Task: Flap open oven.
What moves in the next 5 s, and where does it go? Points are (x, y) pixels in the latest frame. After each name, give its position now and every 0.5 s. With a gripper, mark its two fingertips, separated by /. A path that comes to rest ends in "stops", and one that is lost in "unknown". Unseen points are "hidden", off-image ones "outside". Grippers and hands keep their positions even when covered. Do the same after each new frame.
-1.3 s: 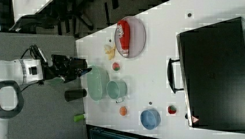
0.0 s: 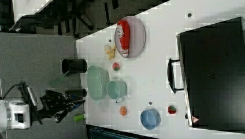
oven door with black handle: (180, 74) (180, 74) (180, 74) (180, 74) (180, 74) (180, 74) (179, 74) (178, 74) (177, 74) (174, 74) (173, 74)
robot gripper: (85, 101)/(83, 99) (102, 98)/(99, 96) (126, 94)/(123, 92) (148, 89)/(144, 87) (164, 83)/(160, 82) (180, 78)/(176, 76) (180, 78)/(176, 77) (178, 78)/(174, 77) (174, 78)/(170, 77) (168, 77)/(165, 77) (166, 79)/(163, 80)

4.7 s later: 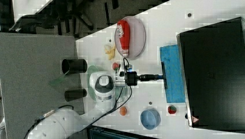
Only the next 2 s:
robot gripper: (166, 77)/(163, 77) (160, 78)/(157, 78) (144, 75)/(141, 73) (127, 71)/(124, 69) (116, 68)/(113, 65)

